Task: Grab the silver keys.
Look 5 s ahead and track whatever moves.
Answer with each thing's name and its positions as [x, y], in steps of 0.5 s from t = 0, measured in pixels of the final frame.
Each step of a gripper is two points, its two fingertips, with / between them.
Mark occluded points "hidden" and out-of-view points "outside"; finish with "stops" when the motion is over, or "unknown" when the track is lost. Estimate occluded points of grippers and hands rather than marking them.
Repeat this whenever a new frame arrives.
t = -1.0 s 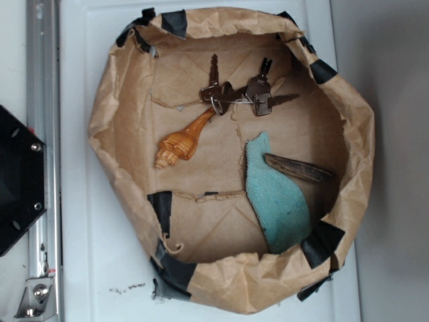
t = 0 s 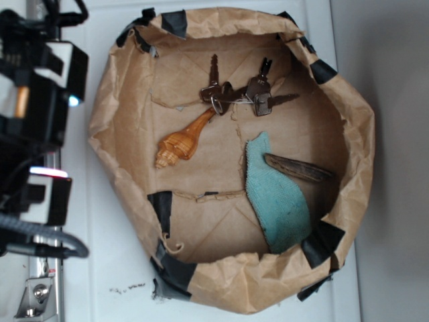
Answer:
robot's right gripper: [86, 109]/[75, 201] [88, 110]/[75, 202] [183, 123]/[185, 203] [254, 121]/[269, 188] [230, 102]/[243, 162] [234, 60]/[252, 119] [242, 81]/[255, 134] [245, 101]/[251, 129] [241, 101]/[245, 117] [228, 105]/[231, 119] [215, 152]/[216, 171]

